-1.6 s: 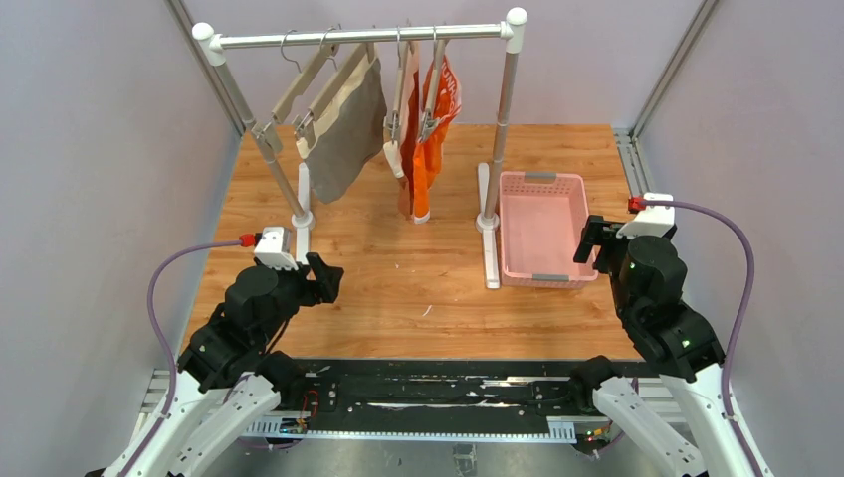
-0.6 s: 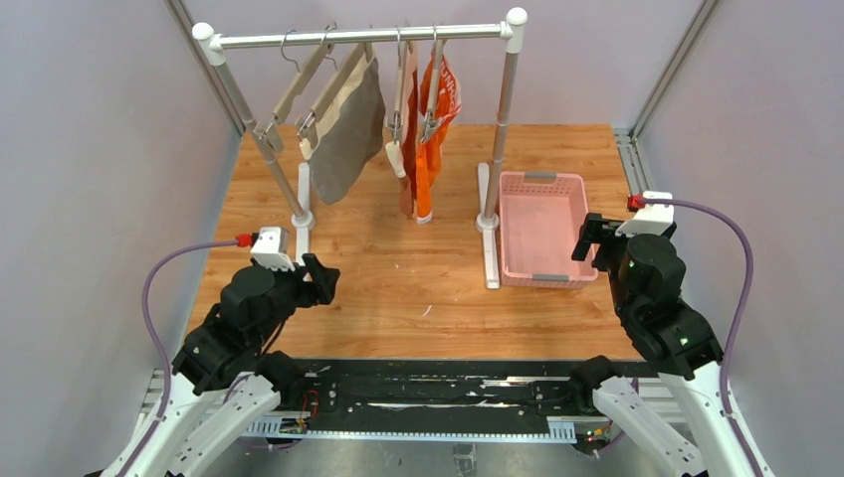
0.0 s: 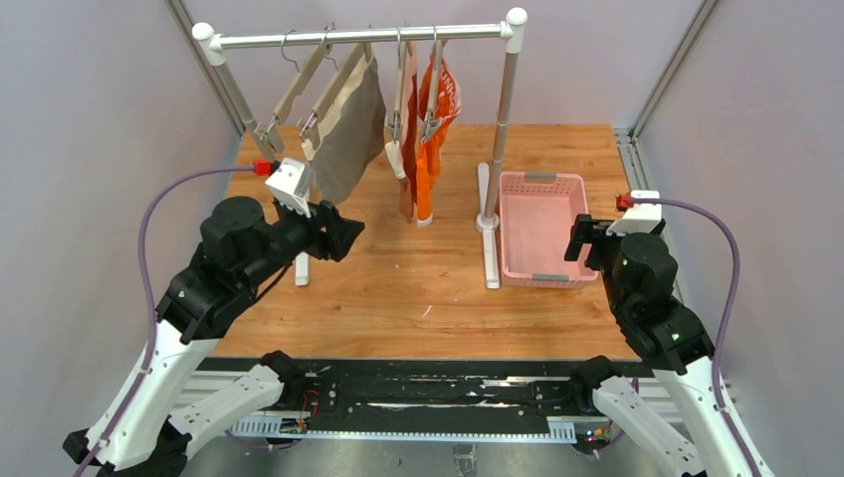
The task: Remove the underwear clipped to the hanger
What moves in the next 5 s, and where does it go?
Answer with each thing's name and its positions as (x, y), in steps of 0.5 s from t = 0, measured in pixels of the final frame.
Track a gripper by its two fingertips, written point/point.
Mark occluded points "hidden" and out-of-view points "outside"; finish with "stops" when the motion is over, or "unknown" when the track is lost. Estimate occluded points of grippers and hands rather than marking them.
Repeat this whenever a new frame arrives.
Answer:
grey underwear with cream waistband: (346, 130) (346, 130) (347, 130) (347, 130) (347, 129) (340, 127) (341, 128) (337, 147) (350, 253) (375, 310) (394, 312)
beige clip hanger: (334, 88) (334, 88) (334, 88) (334, 88) (336, 84) (334, 80) (330, 80) (326, 108) (349, 219) (375, 273) (391, 279)
robot's left gripper: (337, 211)/(363, 222) (292, 95)/(325, 103) (321, 85)/(346, 91) (315, 91)/(342, 98) (326, 91)/(334, 93) (331, 89)/(333, 90) (325, 93)/(326, 93) (319, 117)/(320, 117) (335, 232)/(336, 232) (361, 283)/(361, 284) (373, 286)/(373, 287)
robot's right gripper: (574, 226)/(620, 228) (565, 223)/(609, 223) (564, 221)/(608, 220) (564, 223)/(608, 222) (562, 224)/(605, 222) (562, 224)/(604, 222) (560, 225)/(601, 223) (553, 224)/(592, 222) (515, 223)/(553, 214) (461, 248)/(477, 219) (459, 267)/(462, 232)

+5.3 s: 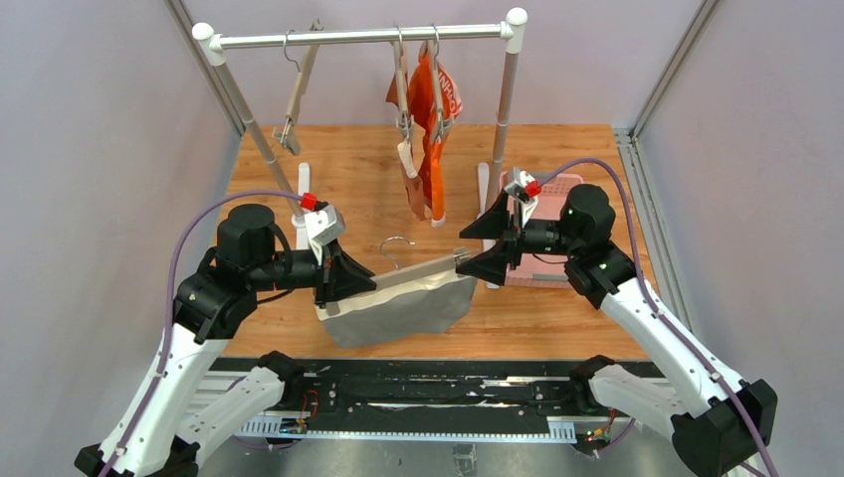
grey underwear with cream waistband: (400, 307) (365, 325) (371, 321) (378, 299) (405, 285) (410, 291) (411, 296) (421, 294) (430, 284) stops
beige clip hanger: (394, 275) (396, 276) (402, 266) (417, 230) (434, 212) (449, 207) (458, 203) (464, 197) (467, 194) (471, 199) (476, 204)
robot's left gripper: (376, 282)/(377, 283) (378, 283)/(379, 284) (380, 276)/(380, 277) (390, 239)/(390, 240) (409, 220)/(409, 220) (424, 223)/(424, 223) (429, 222)/(429, 223) (433, 218)/(433, 218) (437, 215)/(437, 216) (430, 215)/(433, 227) (418, 219)/(426, 245)
robot's right gripper: (457, 268)/(459, 236) (451, 260)/(451, 256) (452, 256)/(464, 227) (480, 241)/(503, 214) (455, 226)/(470, 196) (457, 216)/(469, 181) (456, 203)/(465, 171) (452, 201)/(459, 172) (452, 189)/(453, 185) (452, 196)/(453, 192) (460, 204)/(460, 199)

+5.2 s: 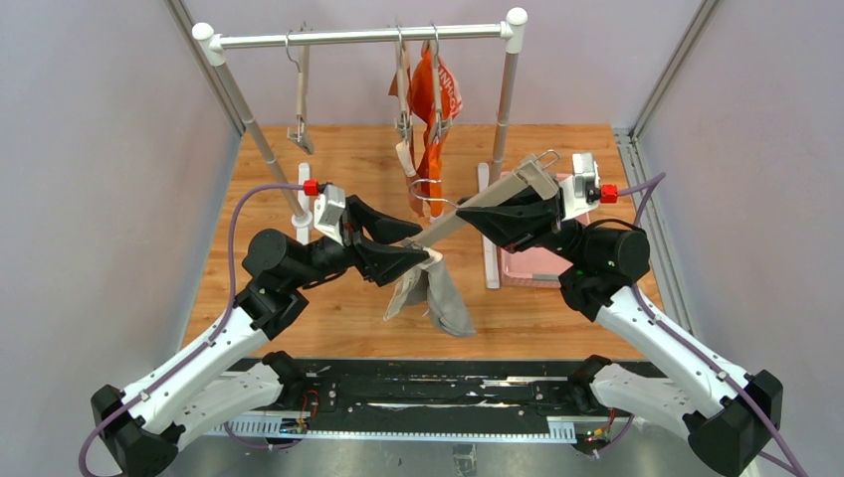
grey underwear with cream waistband: (434, 291) (443, 320) stops
beige clip hanger: (479, 207) (477, 207) (474, 207) (470, 207) (467, 206) (464, 209) (461, 212) (448, 213) (379, 212) (341, 207) (321, 197)
robot's left gripper: (422, 228)/(428, 251) (424, 239)/(428, 255) (429, 225)/(432, 244) (439, 234)/(440, 244) (436, 237)/(437, 246) (432, 229)/(434, 250) (436, 228)/(438, 249) (433, 241)/(433, 242) (366, 241)/(367, 242) (324, 244)/(325, 245) (321, 219)/(322, 219)
robot's right gripper: (459, 205)/(460, 200) (457, 206)/(458, 201) (454, 209)/(455, 204) (450, 209)/(451, 204) (448, 209)/(449, 204) (445, 213)/(445, 208) (444, 216)/(444, 211) (441, 222)/(443, 201) (444, 241)/(462, 212) (447, 310)/(471, 286) (447, 325)/(468, 305)

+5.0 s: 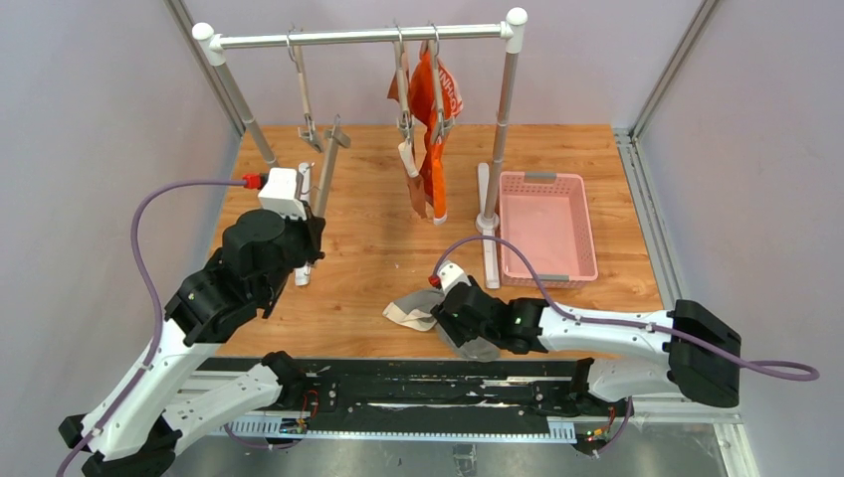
grey underwear with cream waistband: (443, 320) (446, 319) (505, 266) (518, 246) (523, 232) (527, 222) (525, 231) stops
beige clip hanger: (320, 196) (289, 198) (275, 192) (273, 157) (272, 120) (269, 88) (264, 78) (271, 74) (267, 74) (265, 85) (262, 90)
robot's left gripper: (321, 218)/(322, 218) (291, 223)/(293, 223) (278, 210)/(279, 210) (267, 164)/(268, 164) (268, 132)/(269, 132) (269, 117)/(270, 117) (265, 104)/(266, 104) (273, 97)/(274, 97) (269, 91)/(270, 91) (247, 92)/(262, 92) (218, 91)/(233, 91)
robot's right gripper: (449, 325)/(467, 307) (466, 306)/(467, 305) (534, 236)/(536, 235) (578, 189)/(580, 189) (565, 184)/(566, 184) (551, 193)/(553, 193) (546, 207)/(547, 207) (543, 214)/(545, 214) (542, 217)/(544, 216) (529, 221)/(559, 218) (539, 209)/(571, 206)

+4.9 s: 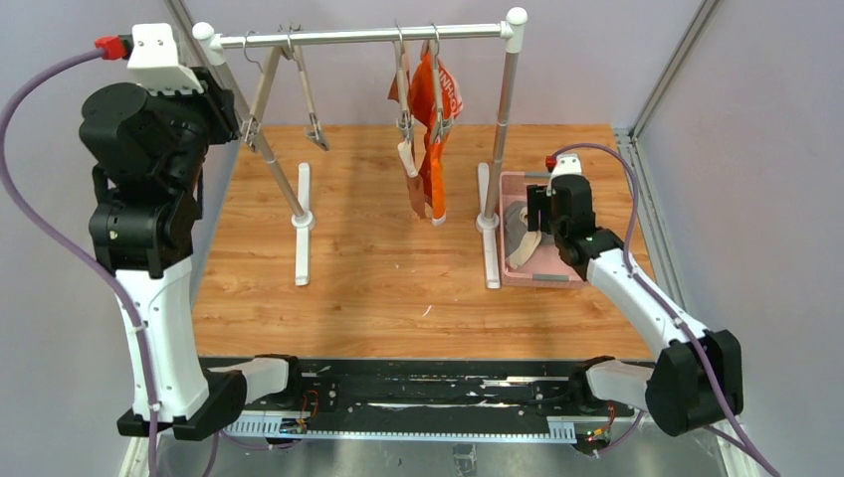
brown underwear with cream waistband: (410, 134) (410, 134) (410, 134) (410, 134) (409, 131) (395, 127) (390, 125) (376, 137) (351, 195) (343, 260) (357, 318)
bright orange underwear: (434, 125) (434, 125) (434, 125) (434, 125) (435, 126) (432, 133) (424, 140) (421, 141) (420, 141) (423, 140) (429, 137)
beige clip hanger: (402, 87) (402, 87) (402, 87) (402, 86) (402, 81) (397, 76) (392, 77) (376, 86) (351, 136) (343, 207) (357, 278)
robot's left gripper: (213, 91)/(231, 90) (327, 87)/(345, 92) (372, 69)/(398, 77) (382, 70)/(408, 77) (385, 79)/(408, 85) (392, 83)/(398, 84) (393, 83)/(394, 84) (374, 87)/(375, 88) (352, 140)/(353, 141) (337, 240)/(339, 240) (351, 286)/(352, 287)
robot's right gripper: (537, 211)/(568, 208) (543, 206)/(576, 203) (539, 215)/(571, 210) (532, 217)/(564, 211) (534, 218)/(565, 212) (534, 218)/(564, 211) (534, 220)/(563, 213) (534, 219)/(562, 213) (531, 219)/(560, 212) (509, 212)/(539, 202) (464, 219)/(488, 195)

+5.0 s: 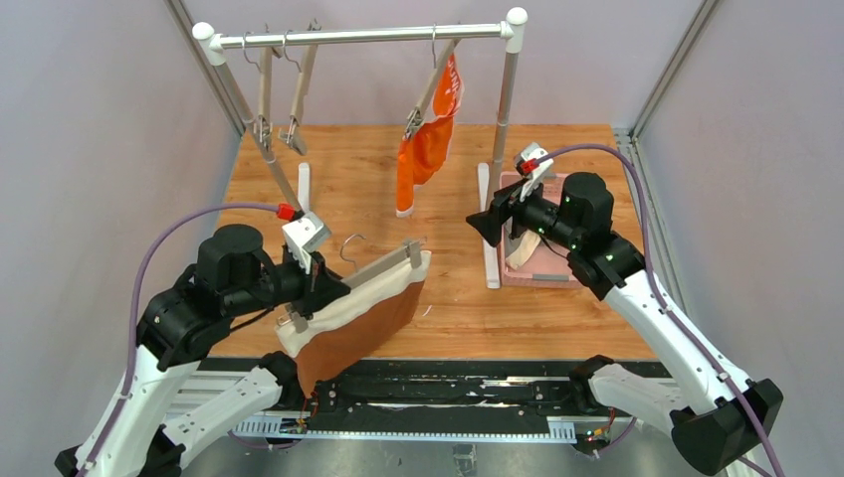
brown underwear with cream waistband: (356, 319) (380, 293) (395, 294) (396, 284) (397, 292) (323, 318) (377, 300) (379, 292) (421, 286) (403, 296) (435, 292)
bright orange underwear: (429, 137) (433, 133) (431, 124) stops
beige clip hanger: (356, 279) (380, 260) (394, 252) (396, 250) (397, 249) (399, 246) (411, 225) (428, 204) (445, 195) (462, 200) (475, 200)
robot's left gripper: (351, 285)/(351, 286) (371, 268)/(372, 268) (384, 257)/(384, 258) (385, 256)/(385, 257) (384, 256)/(384, 257) (387, 254)/(387, 255) (396, 236)/(396, 237) (419, 212)/(420, 213) (433, 206)/(434, 207) (448, 212)/(448, 213) (460, 213)/(461, 214)
robot's right gripper: (467, 217)/(493, 194) (449, 225)/(458, 191) (448, 228)/(450, 192) (449, 235)/(450, 201) (451, 230)/(452, 205) (455, 225)/(455, 219) (478, 221)/(493, 192) (476, 225)/(489, 205) (478, 204)/(481, 181) (479, 198)/(480, 176) (478, 194)/(479, 177)

